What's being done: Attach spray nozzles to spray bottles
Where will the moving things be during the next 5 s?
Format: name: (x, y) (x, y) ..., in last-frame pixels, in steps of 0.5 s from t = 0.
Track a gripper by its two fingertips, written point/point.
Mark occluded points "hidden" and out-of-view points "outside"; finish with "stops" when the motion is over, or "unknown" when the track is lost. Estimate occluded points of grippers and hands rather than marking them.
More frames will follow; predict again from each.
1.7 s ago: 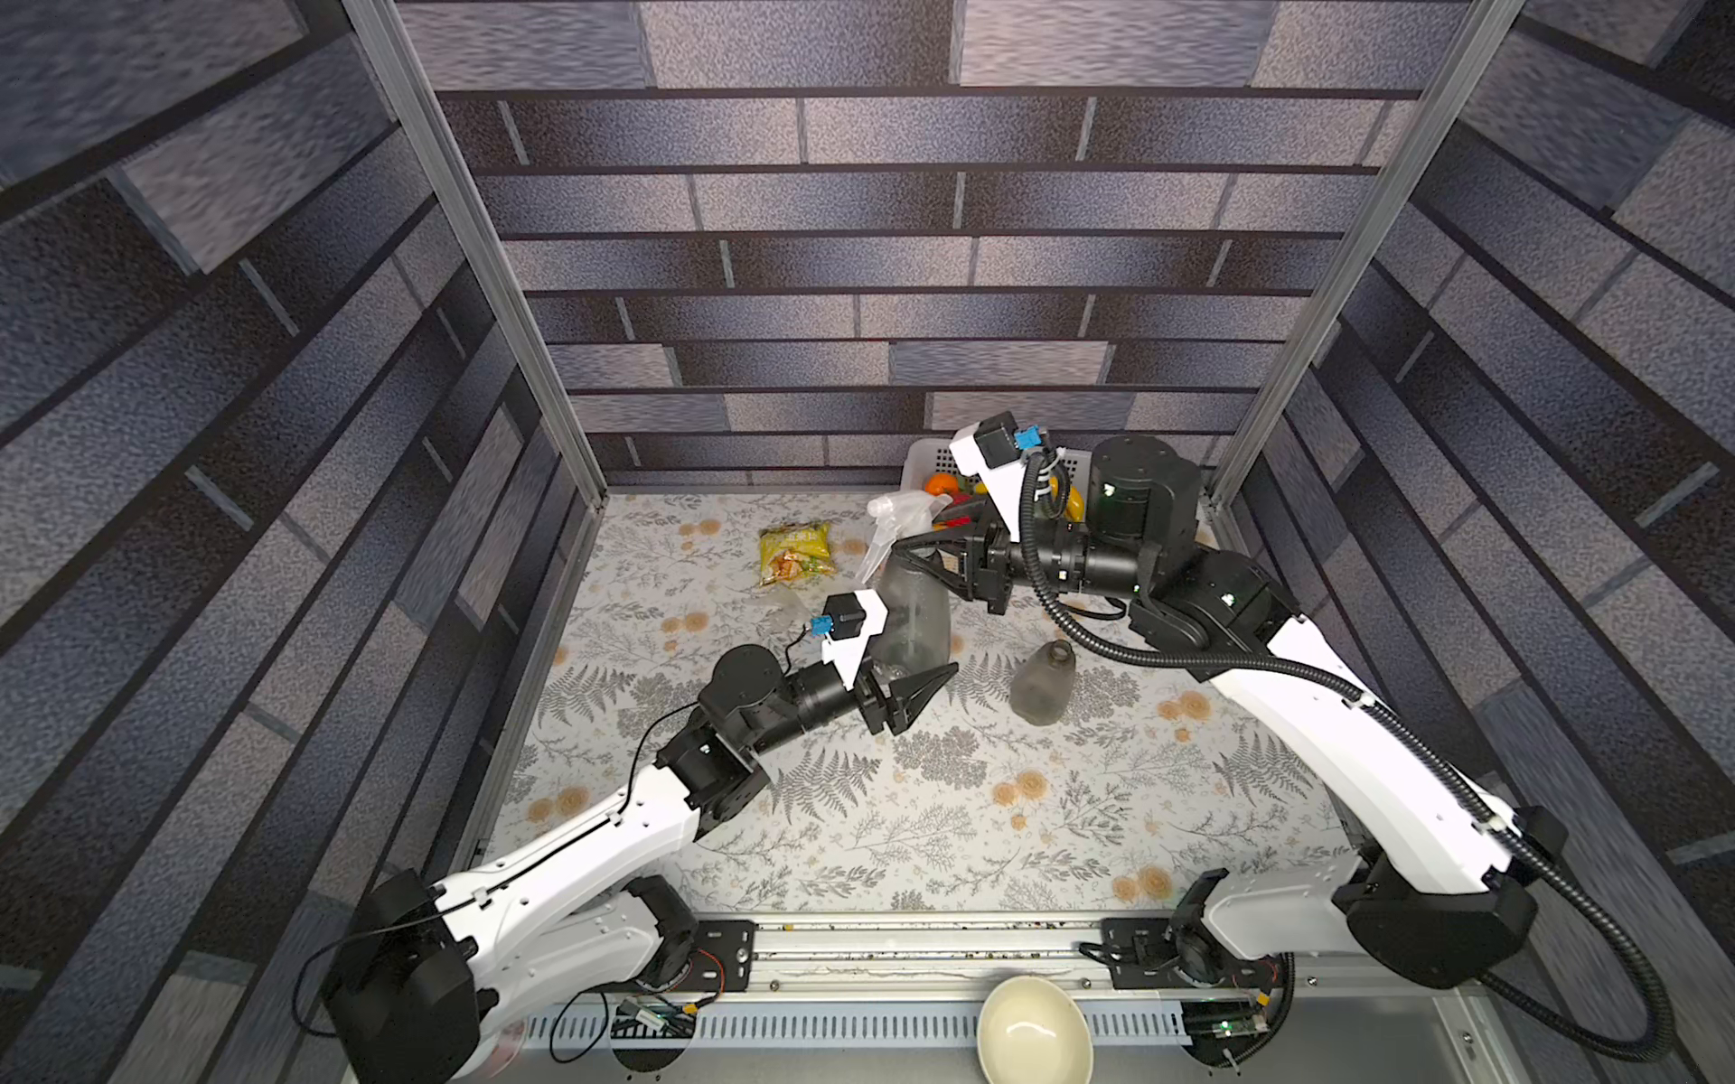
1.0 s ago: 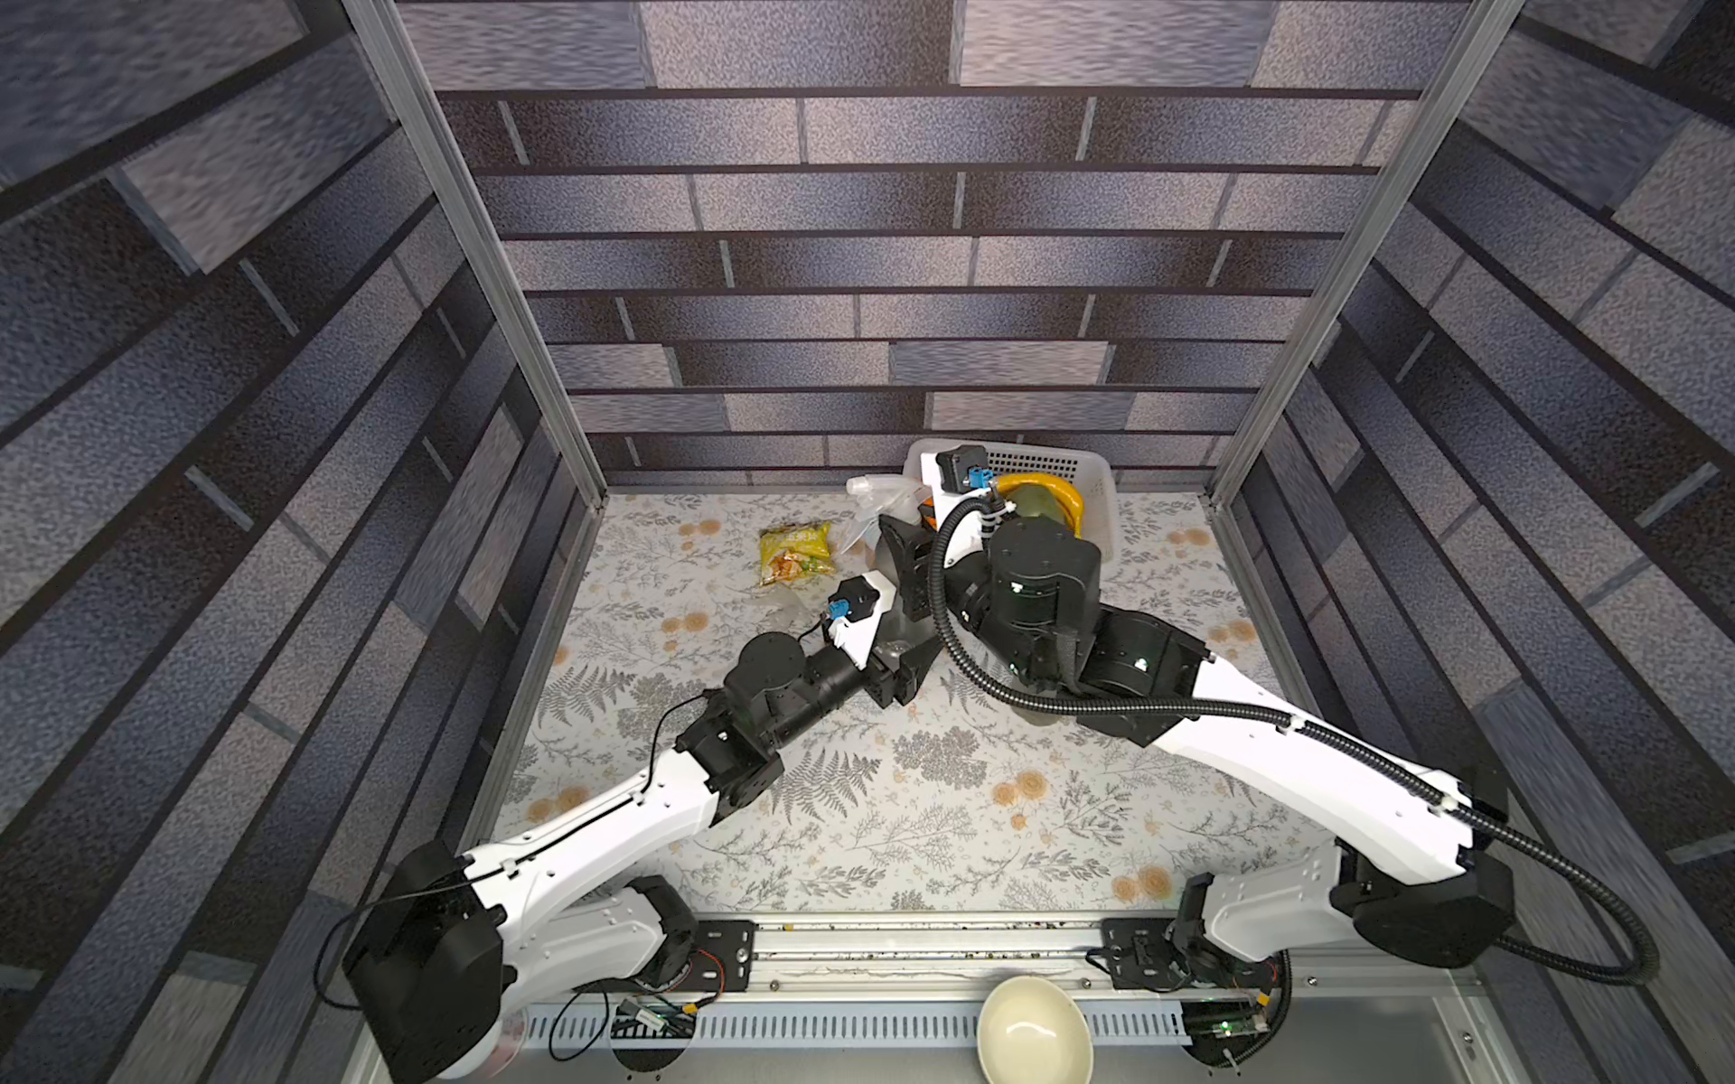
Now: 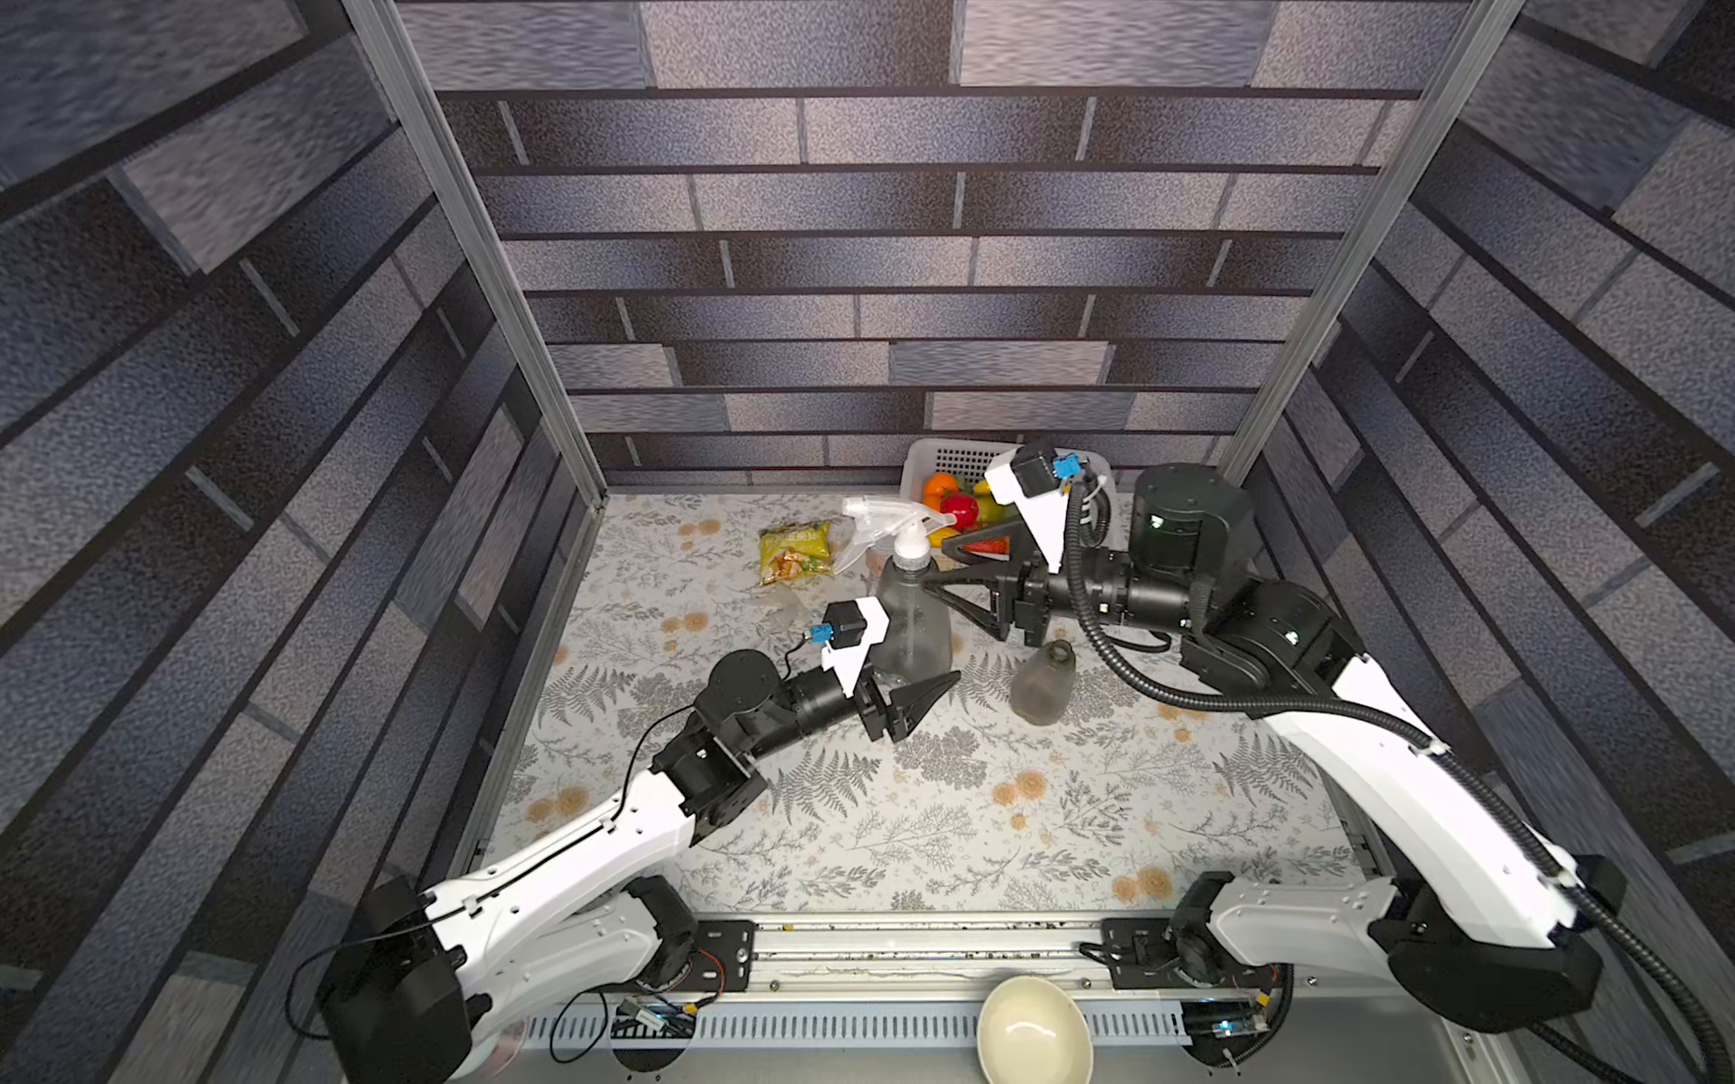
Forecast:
translucent grey spray bottle: (914, 618) (916, 620) (915, 617) (903, 602) (904, 607) (925, 587) (973, 532) (1016, 531) (1056, 568) (1095, 604) (1093, 606)
white spray nozzle: (889, 526) (889, 524) (888, 520) (876, 515) (881, 520) (909, 504) (972, 458) (1023, 465) (1064, 509) (1106, 553) (1106, 553)
robot's left gripper: (921, 615)/(957, 673) (924, 622)/(958, 680) (923, 622)/(957, 677) (905, 607)/(948, 654) (909, 611)/(952, 660) (897, 602)/(952, 666) (850, 639)/(907, 697) (804, 630)/(871, 676) stops
robot's right gripper: (925, 579)/(943, 546) (897, 568)/(906, 546) (899, 561)/(908, 544) (877, 543)/(896, 529) (877, 552)/(901, 534) (883, 555)/(900, 541) (918, 477)/(940, 466) (1143, 474)/(1168, 476) (1137, 552)/(1156, 558) (1116, 553)/(1134, 559) (1095, 550)/(1126, 557)

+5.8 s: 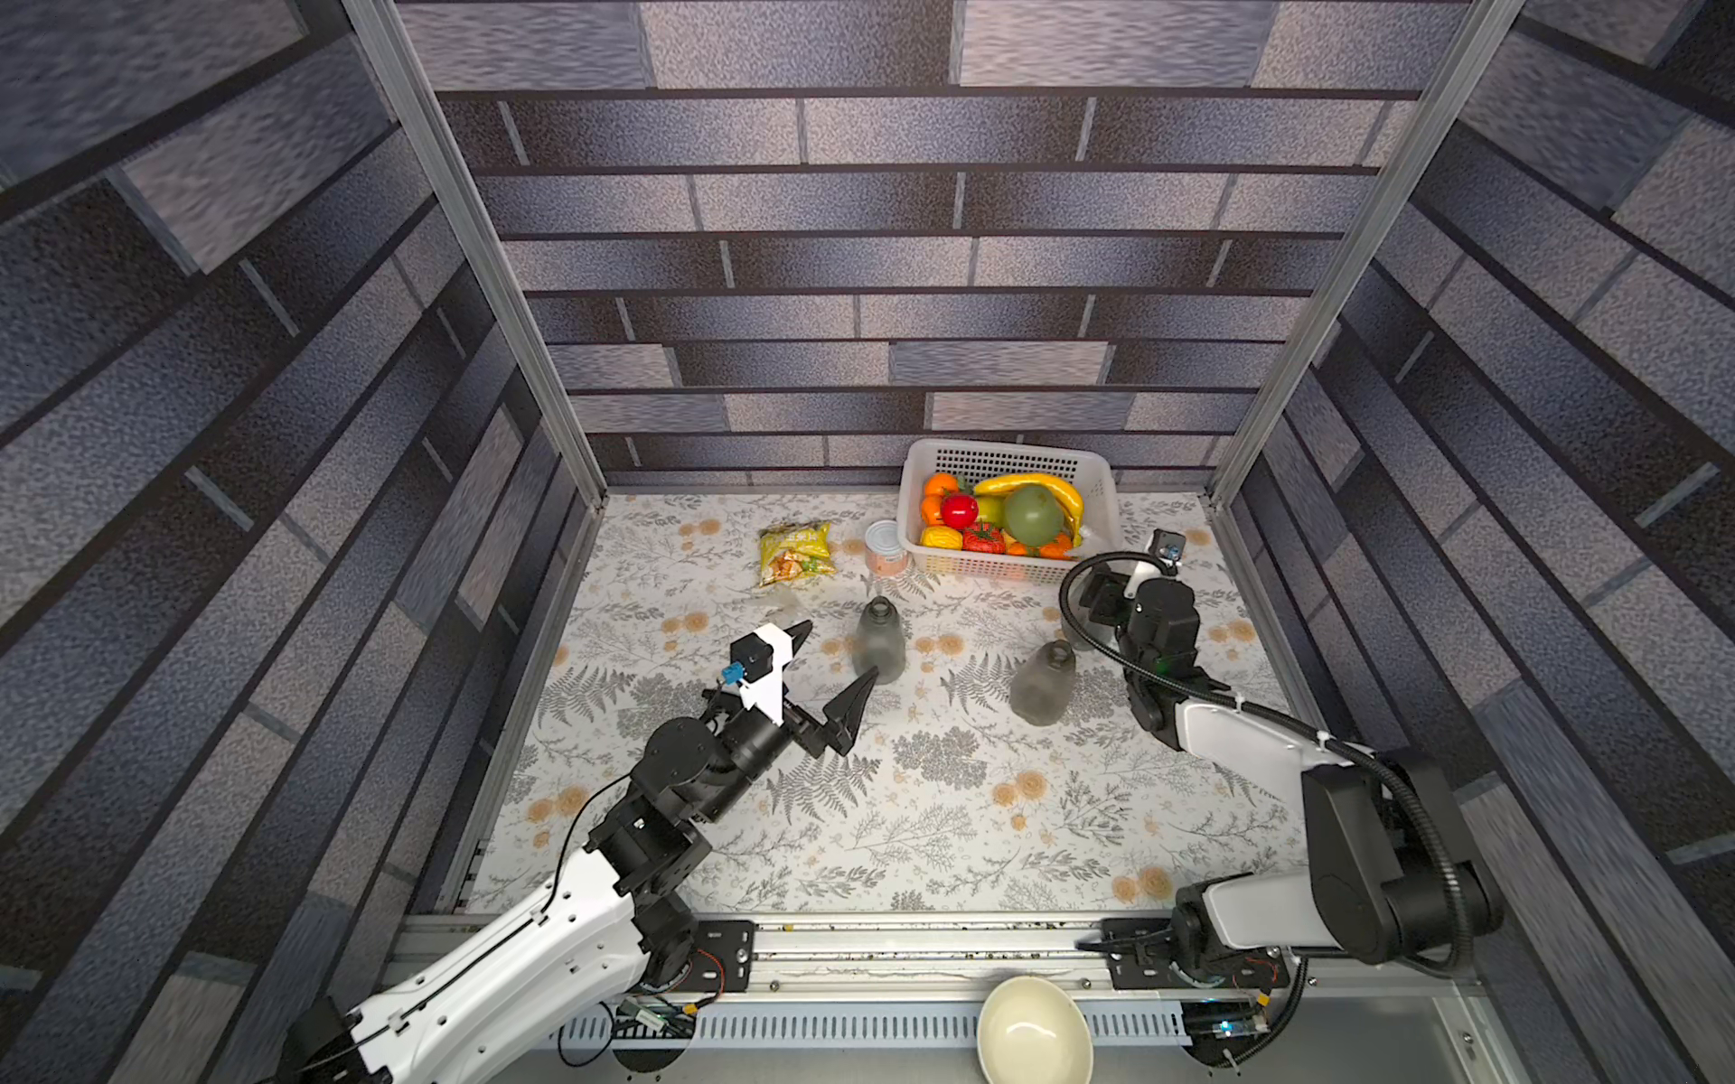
black spray nozzle: (727, 710) (727, 710) (727, 710) (731, 710) hidden hidden hidden hidden hidden (805, 715) (805, 715)
robot's left gripper: (812, 626)/(876, 670) (777, 618)/(847, 646) (648, 663)/(707, 631) (693, 762)/(735, 729) (711, 779)/(739, 762) (728, 780)/(748, 771) (771, 773)/(775, 772) (815, 767)/(838, 763) (752, 745)/(822, 725) (738, 709)/(804, 693) (743, 661)/(799, 644)
robot's right gripper: (1097, 557)/(1150, 568) (1123, 553)/(1177, 564) (1098, 574)/(1148, 579) (1081, 586)/(1128, 591) (1076, 590)/(1120, 595) (1076, 591)/(1119, 595) (1080, 592)/(1123, 596) (1068, 609)/(1113, 615) (1062, 636)/(1111, 640) (1051, 659)/(1106, 658) (1038, 662)/(1094, 661)

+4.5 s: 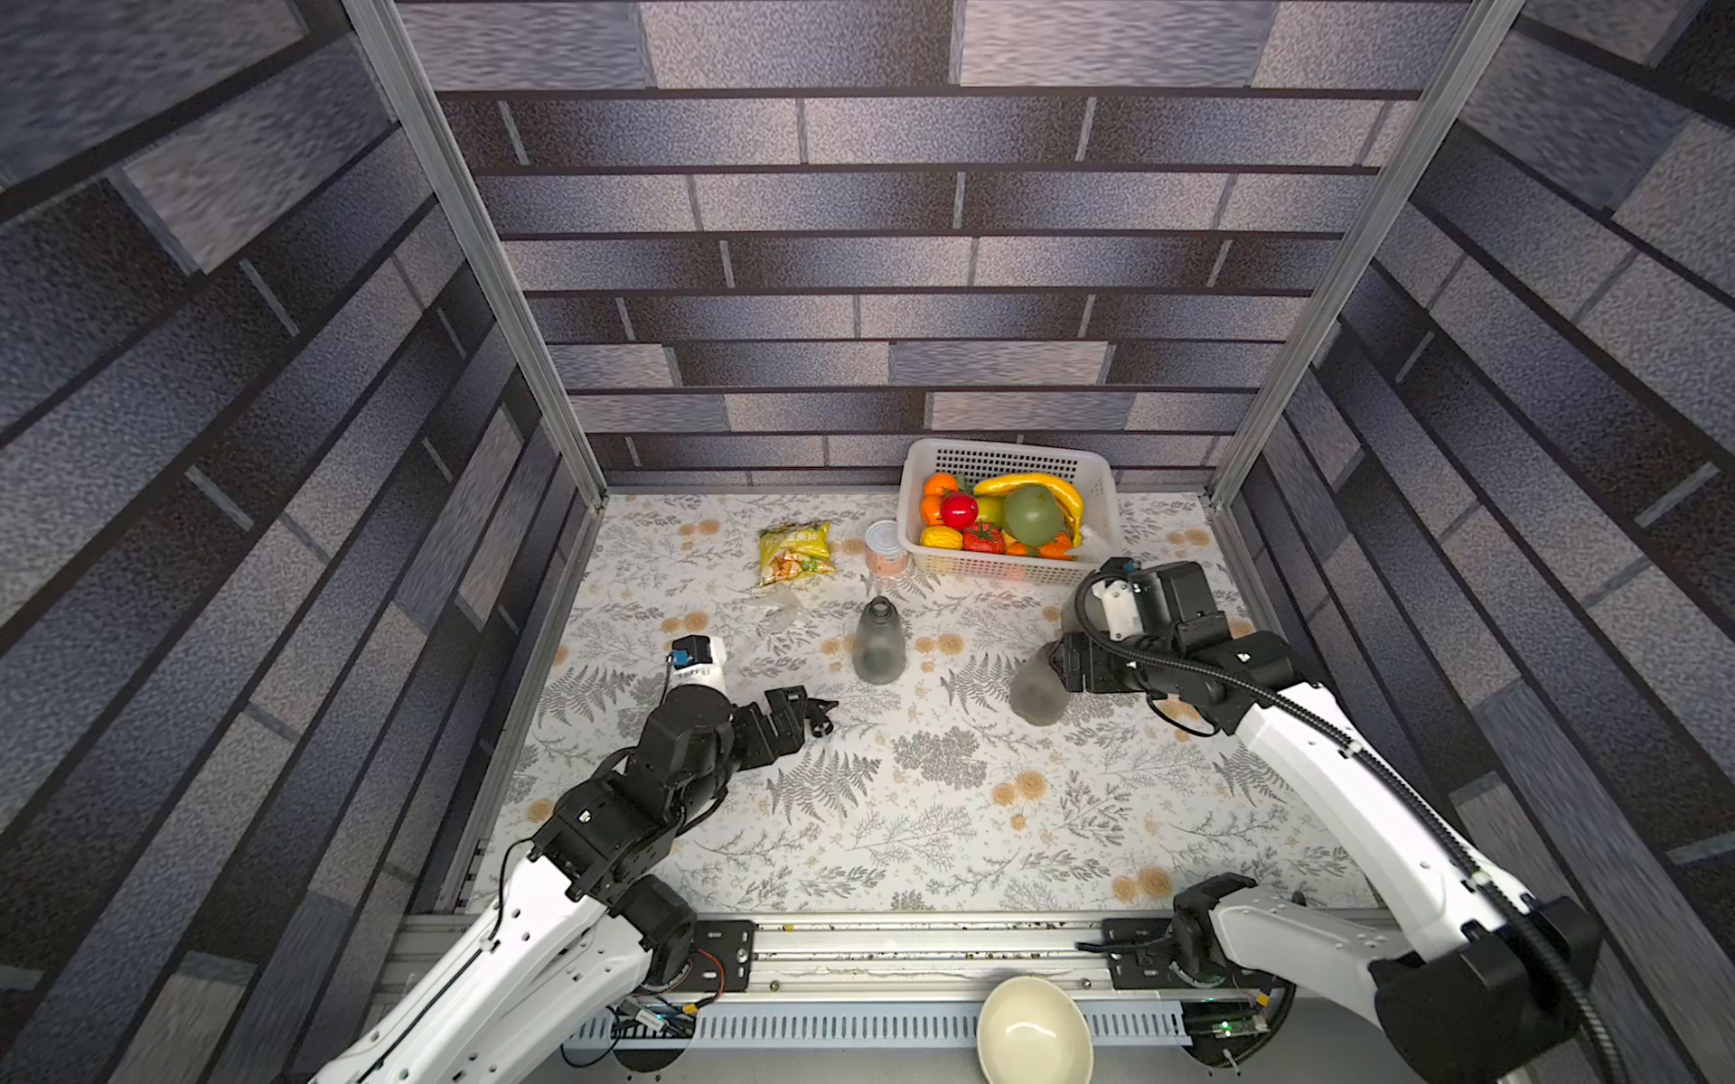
translucent grey spray bottle: (1044, 683) (1044, 683) (1041, 683) (1036, 680) (1029, 671) (1011, 653) (979, 669) (957, 699) (954, 702) (950, 700) (862, 657)
robot's left gripper: (738, 709)/(804, 693) (743, 661)/(799, 644) (772, 694)/(821, 682) (789, 705)/(839, 697) (786, 702)/(837, 698) (847, 689)/(902, 733) (923, 690)/(972, 764) (925, 670)/(976, 741) (931, 671)/(978, 738) (931, 673)/(973, 735) (862, 641)/(917, 687)
robot's right gripper: (1051, 659)/(1106, 658) (1038, 662)/(1094, 661) (1028, 670)/(1081, 668) (1019, 661)/(1064, 658) (1021, 661)/(1060, 658) (996, 629)/(1035, 622) (972, 646)/(1008, 630) (961, 670)/(994, 655) (951, 675)/(983, 662) (948, 674)/(981, 662) (975, 645)/(1014, 628)

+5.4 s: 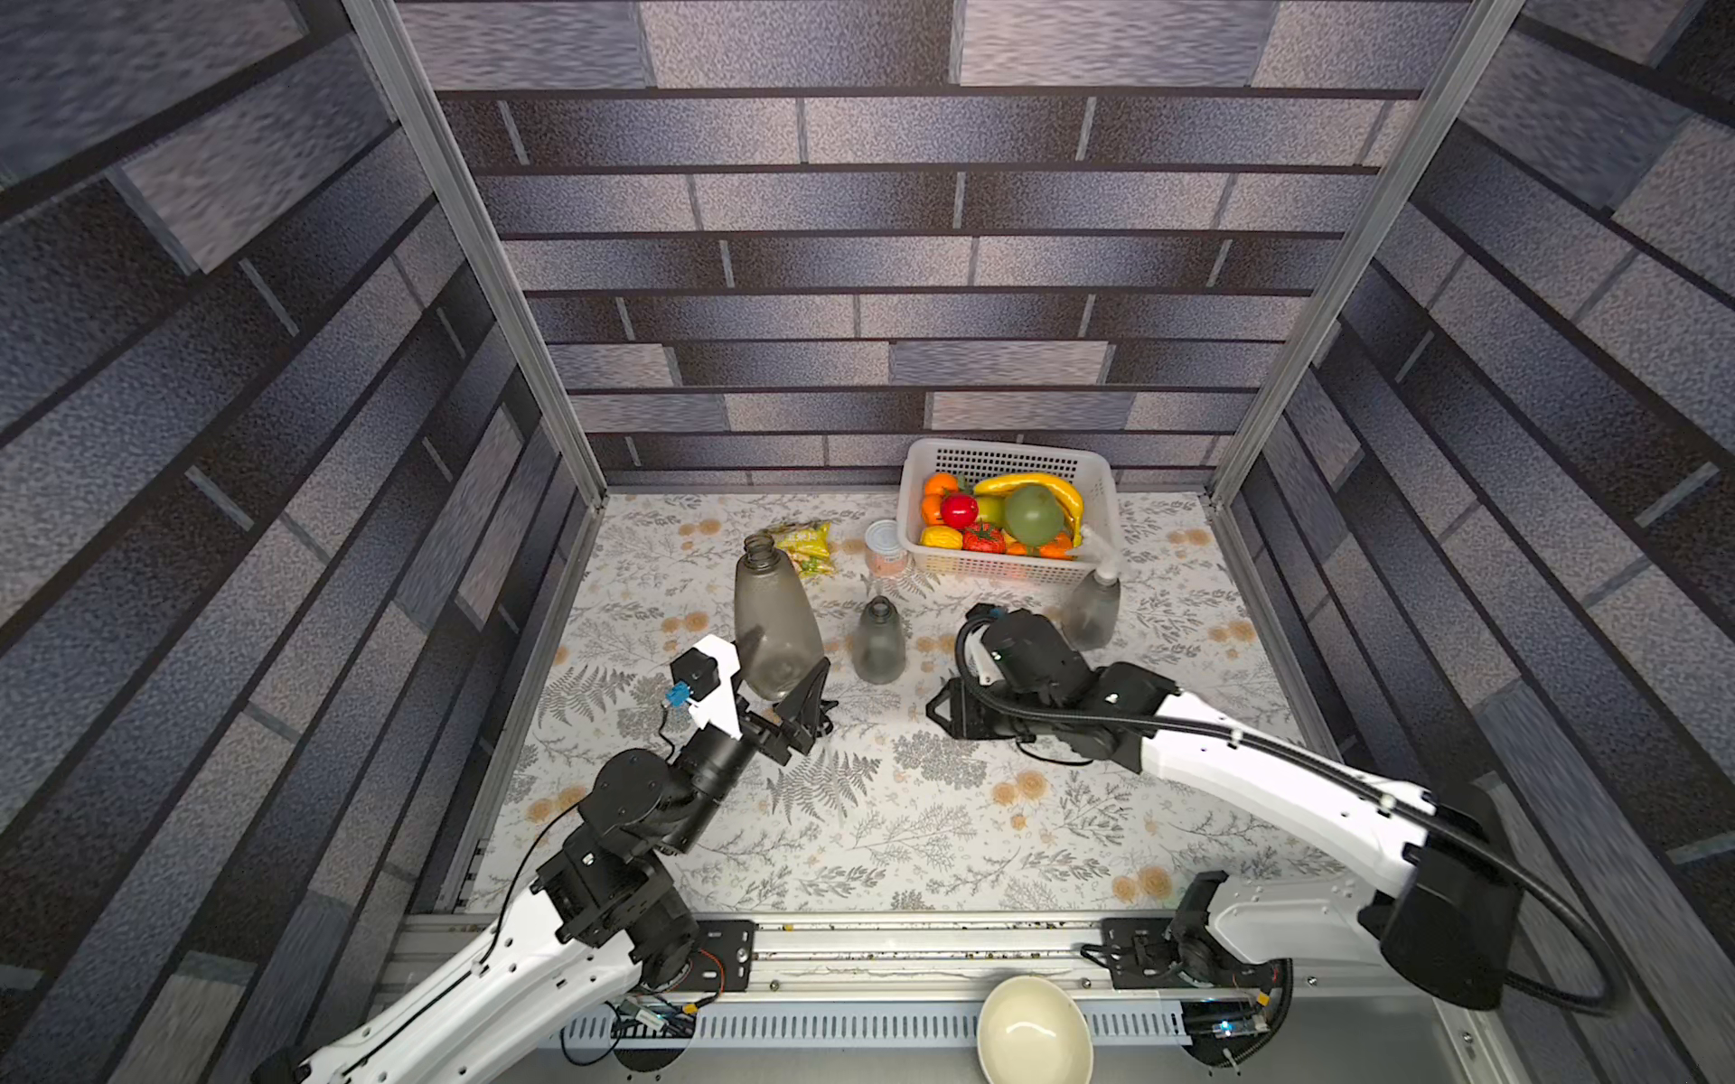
translucent grey spray bottle: (775, 615) (774, 629) (765, 632) (794, 634) (870, 631) (938, 629) (946, 642) (955, 656) (955, 661) stops
black spray nozzle: (805, 715) (805, 715) hidden (936, 722) (987, 710) (1000, 707) (1005, 708) (1010, 710) (1034, 653) (1085, 511) (1067, 485)
robot's left gripper: (767, 632)/(829, 662) (761, 647)/(822, 677) (755, 648)/(816, 679) (779, 647)/(838, 680) (853, 642)/(906, 692) (917, 627)/(966, 688) (933, 644)/(978, 712) (937, 649)/(981, 719) (935, 652)/(979, 721) stops
robot's right gripper: (926, 711)/(948, 711) (814, 761)/(840, 754) (837, 763)/(842, 761) (978, 778)/(983, 778) (985, 760)/(1022, 760) (988, 709)/(1017, 713) (993, 724)/(1020, 728) (995, 726)/(1015, 729) (1005, 703)/(1024, 706) (1070, 539)/(1086, 538) (1111, 438)/(1127, 431)

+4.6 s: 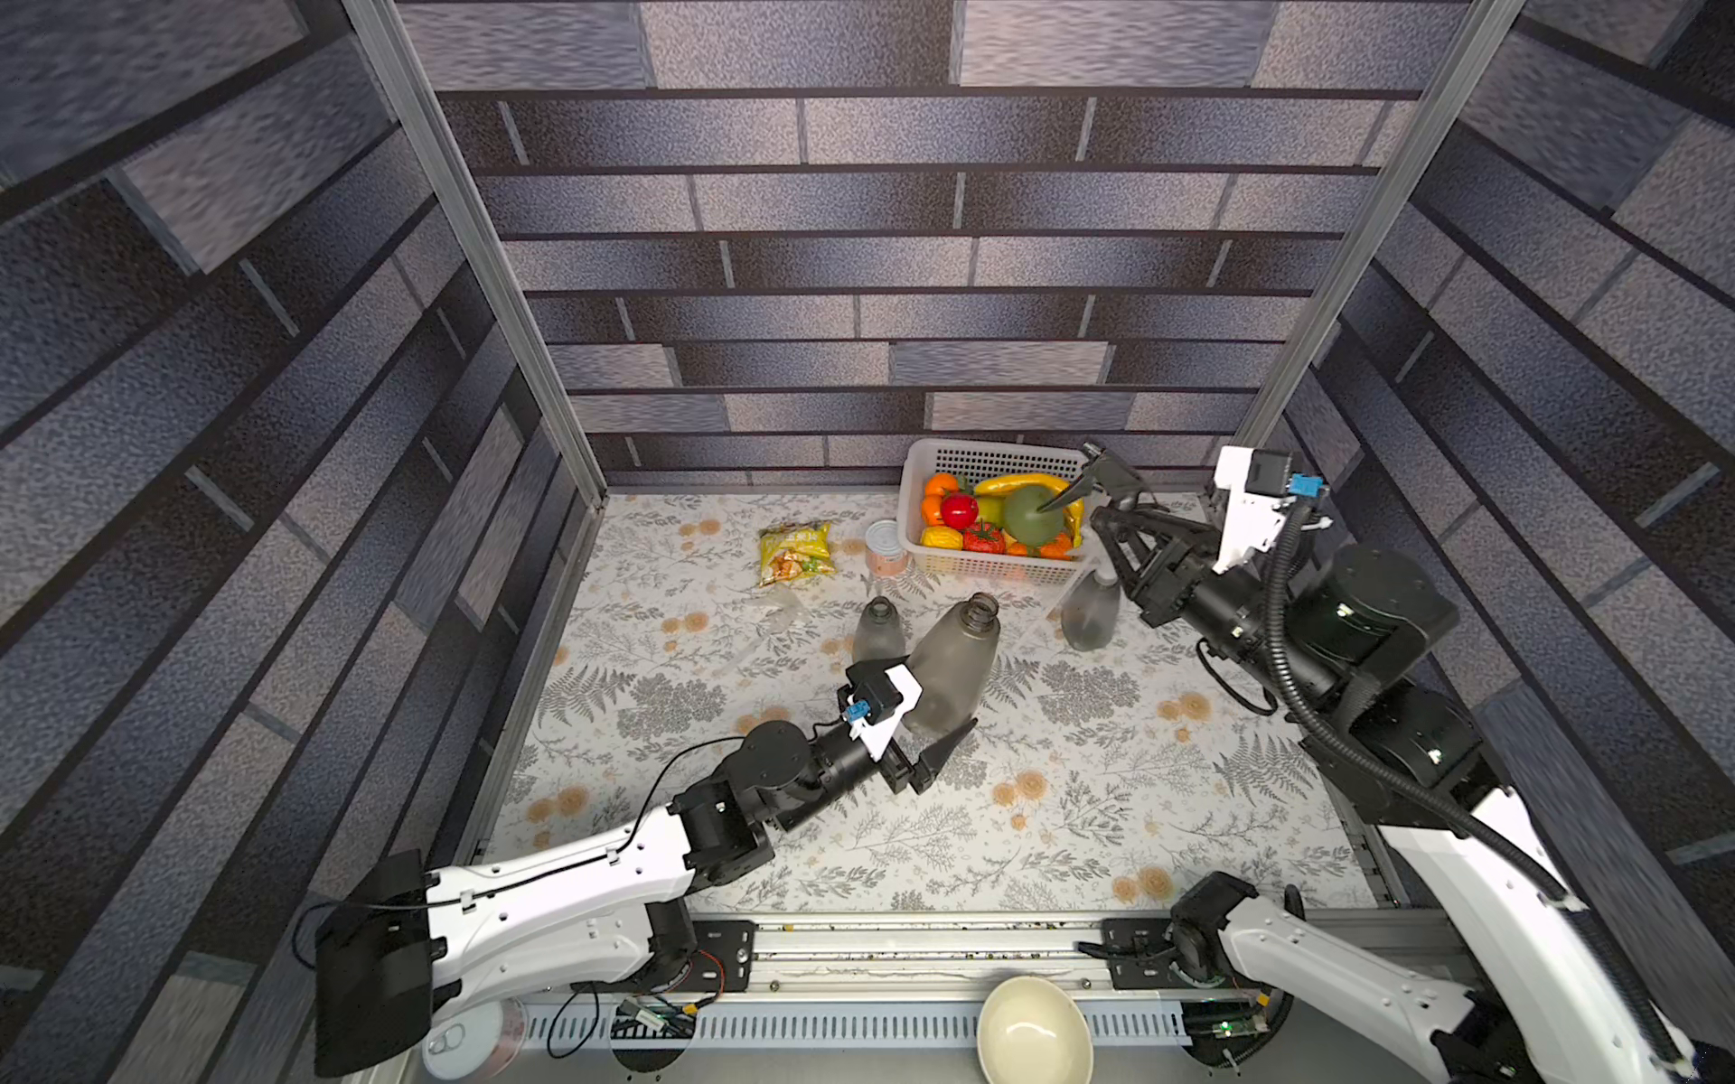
translucent grey spray bottle: (949, 669) (950, 669) (951, 670) (951, 672) (949, 673) (946, 675) (953, 679) (965, 666) (974, 644) (981, 648) (987, 660)
black spray nozzle: (1095, 482) (1061, 485) (1024, 499) (979, 555) (967, 568) (962, 569) (968, 575) (971, 559) (979, 531) (1005, 538) (1034, 553)
robot's left gripper: (925, 658)/(974, 720) (928, 659)/(977, 721) (928, 660)/(977, 722) (929, 661)/(978, 723) (927, 662)/(976, 723) (927, 661)/(977, 722) (933, 667)/(981, 731) (946, 654)/(997, 711) (953, 641)/(1009, 692) stops
robot's right gripper: (1091, 511)/(1107, 508) (1098, 438)/(1113, 431) (1017, 551)/(1030, 541) (975, 599)/(987, 585) (970, 598)/(982, 584) (964, 601)/(974, 585) (965, 613)/(977, 593) (970, 593)/(986, 577) (974, 571)/(997, 561) (964, 568)/(994, 554) (964, 589)/(999, 566)

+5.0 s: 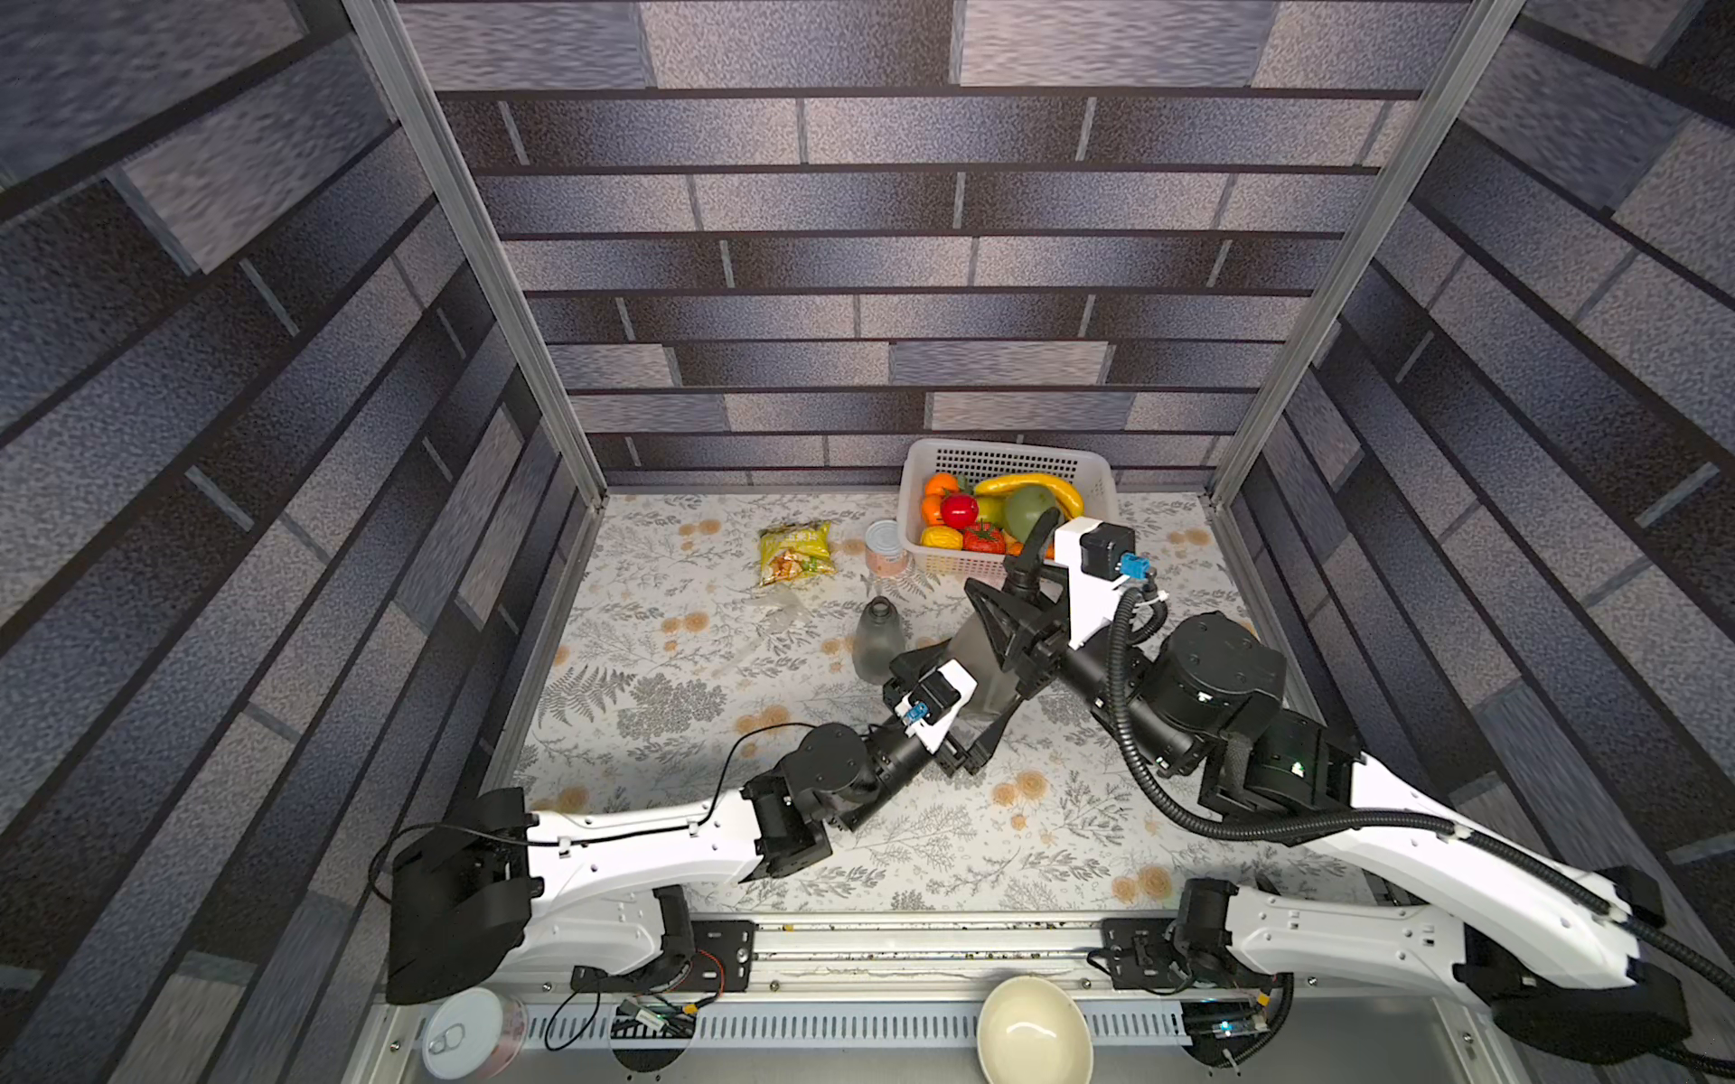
translucent grey spray bottle: (987, 659) (960, 634) (932, 610) (930, 632) (930, 649) (932, 643) (941, 644) stops
black spray nozzle: (1033, 553) (995, 526) (953, 504) (953, 523) (966, 544) (970, 560) (971, 553) (988, 538) (993, 543) (996, 550) (1006, 556)
robot's left gripper: (963, 638)/(1020, 697) (958, 624)/(1011, 685) (913, 590)/(969, 645) (918, 623)/(965, 685) (926, 644)/(966, 711) (927, 637)/(968, 698) (937, 639)/(977, 699) stops
robot's right gripper: (965, 586)/(999, 565) (963, 615)/(998, 585) (992, 661)/(1028, 621) (991, 611)/(1031, 562) (977, 555)/(981, 508) (980, 560)/(977, 539) (964, 574)/(971, 557) (972, 573)/(979, 562) (988, 583)/(993, 573) (994, 590)/(997, 585) (989, 606)/(991, 601)

